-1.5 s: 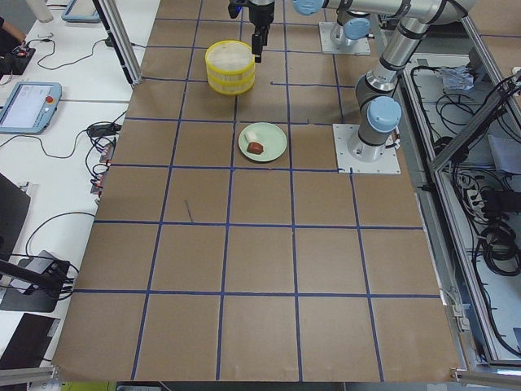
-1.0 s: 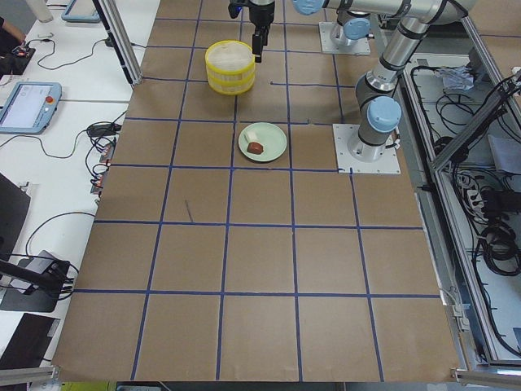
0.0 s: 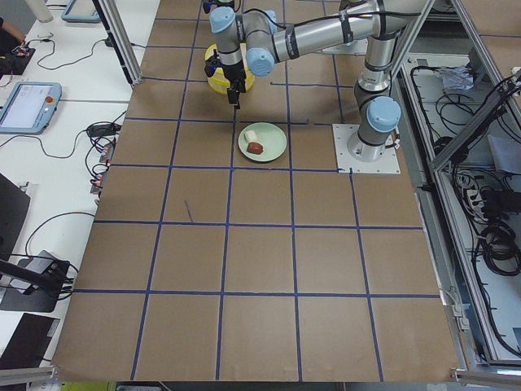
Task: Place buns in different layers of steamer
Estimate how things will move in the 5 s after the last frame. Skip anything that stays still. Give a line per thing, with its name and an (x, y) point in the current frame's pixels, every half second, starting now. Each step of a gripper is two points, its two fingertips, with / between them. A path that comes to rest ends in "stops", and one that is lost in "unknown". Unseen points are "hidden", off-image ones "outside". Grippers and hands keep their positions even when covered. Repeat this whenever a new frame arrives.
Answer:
white bun: (251, 136) (251, 136) (251, 136) (250, 135) (246, 122) (238, 91) (233, 75) (231, 76) (230, 77) (229, 77) hidden
yellow steamer layer: (230, 60) (231, 53) (232, 47) (233, 31) (234, 19) (237, 20) (237, 21) (235, 22) (233, 22) (231, 28) (229, 43)
right gripper: (237, 109)/(234, 103) (242, 122)/(240, 115) (248, 135)/(245, 127) (251, 138)/(248, 132) (248, 122)/(245, 117) (238, 89)/(237, 85) (233, 73)/(233, 69) (231, 75)/(232, 70) (230, 77)/(230, 72) (237, 91)/(237, 85) (256, 120)/(254, 113)
left gripper: (229, 40)/(229, 33) (231, 37)/(231, 31) (233, 33)/(233, 29) (234, 20)/(234, 16) (234, 6)/(234, 3) (236, 8)/(236, 5) (237, 9)/(237, 6) (237, 10)/(237, 6) (236, 10)/(236, 6) (236, 17)/(236, 12) (237, 30)/(237, 26)

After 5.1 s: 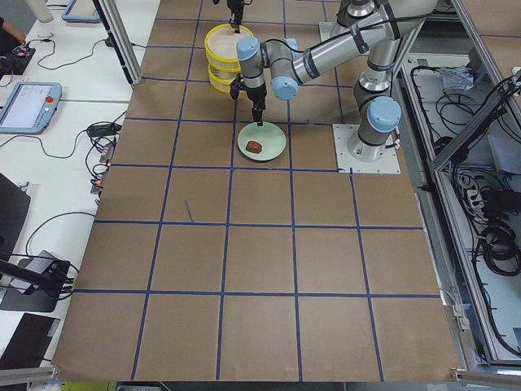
brown bun: (254, 147) (254, 147) (254, 147) (251, 135) (244, 113) (237, 91) (232, 77) (228, 71) (224, 66) stops
yellow steamer layer: (229, 46) (229, 51) (230, 55) (231, 58) stops
right gripper: (260, 125)/(258, 119) (255, 135)/(256, 128) (251, 144)/(254, 138) (246, 137)/(250, 131) (241, 114)/(244, 109) (236, 92)/(238, 87) (232, 78)/(234, 73) (229, 72)/(230, 67) (226, 67)/(227, 61) (225, 65)/(226, 59) (229, 67)/(229, 60)
left gripper: (237, 33)/(237, 29) (238, 38)/(237, 33) (238, 43)/(238, 38) outside outside outside outside outside outside outside outside

